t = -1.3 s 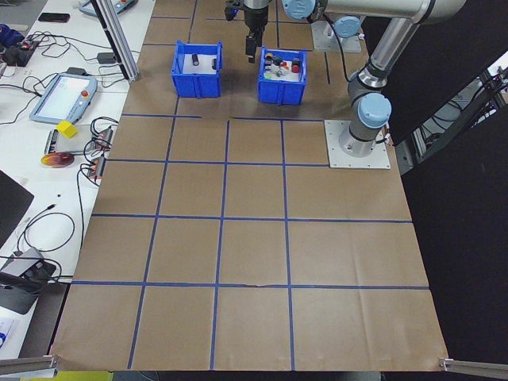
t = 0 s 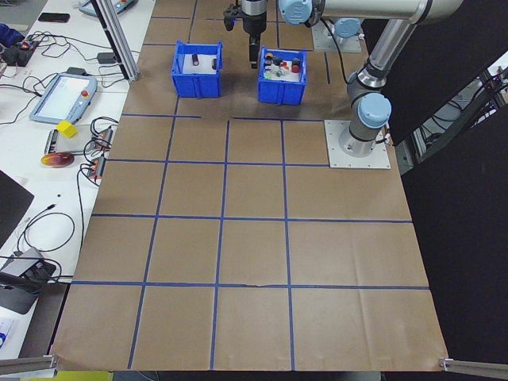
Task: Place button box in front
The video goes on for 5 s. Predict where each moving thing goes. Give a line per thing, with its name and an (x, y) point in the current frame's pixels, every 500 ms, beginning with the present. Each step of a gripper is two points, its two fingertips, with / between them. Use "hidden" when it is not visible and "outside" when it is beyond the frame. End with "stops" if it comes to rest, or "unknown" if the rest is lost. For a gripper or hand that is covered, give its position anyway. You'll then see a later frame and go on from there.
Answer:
blue bin with colorful buttons: (282, 77) (282, 77) (282, 77) (282, 77) (282, 77) (282, 77) (282, 77) (280, 75) (278, 73) (266, 74) (244, 73)
blue bin with dark cylinders: (197, 71) (197, 71) (197, 71) (197, 71) (197, 71) (197, 71) (197, 71) (193, 64) (188, 56) (185, 37) (188, 18)
left gripper: outside outside outside (200, 33)/(222, 36) (203, 47)/(224, 48) (206, 60)/(227, 60) (209, 64)/(225, 64) (208, 59)/(220, 59) (206, 52)/(215, 52) (203, 34)/(211, 34) (201, 17)/(209, 17)
right gripper: (254, 68)/(255, 55) (264, 66)/(273, 58) (275, 63)/(291, 61) (284, 60)/(307, 64) (288, 61)/(309, 64) (291, 62)/(311, 65) (295, 68)/(315, 72) (295, 68)/(311, 71) (295, 67)/(305, 69) (285, 68)/(292, 69) (263, 67)/(270, 68)

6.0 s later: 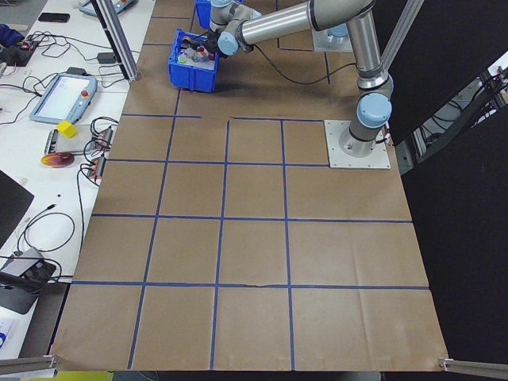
blue bin with dark cylinders: (216, 6) (228, 3) (239, 3) (247, 4) (252, 9) (256, 14) (259, 20) (262, 26) (264, 36) (266, 48) (268, 60)
left gripper: outside outside outside outside outside outside (276, 17)/(282, 17) (277, 22)/(284, 22) (279, 30)/(287, 30) (281, 42)/(288, 42) (283, 55)/(290, 55)
right gripper: (212, 56)/(219, 58) (214, 57)/(221, 58) (215, 58)/(223, 60) (216, 60)/(223, 62) (213, 57)/(225, 60) (210, 52)/(228, 58) (221, 53)/(237, 55) (247, 58)/(253, 50) (260, 63)/(261, 49) (257, 66)/(259, 52) (254, 70)/(257, 56)

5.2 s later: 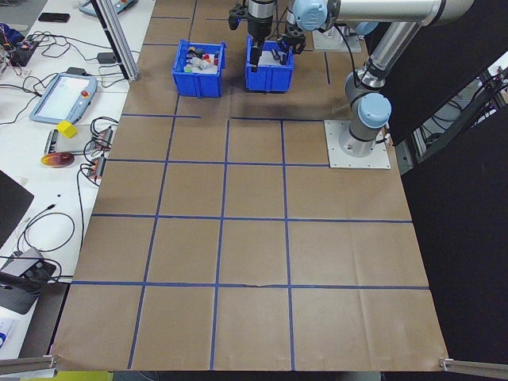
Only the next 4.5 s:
left gripper: (284, 60)/(291, 60) (282, 59)/(292, 59) (279, 58)/(293, 58) (277, 42)/(294, 41) (275, 18)/(294, 18) outside outside outside outside outside

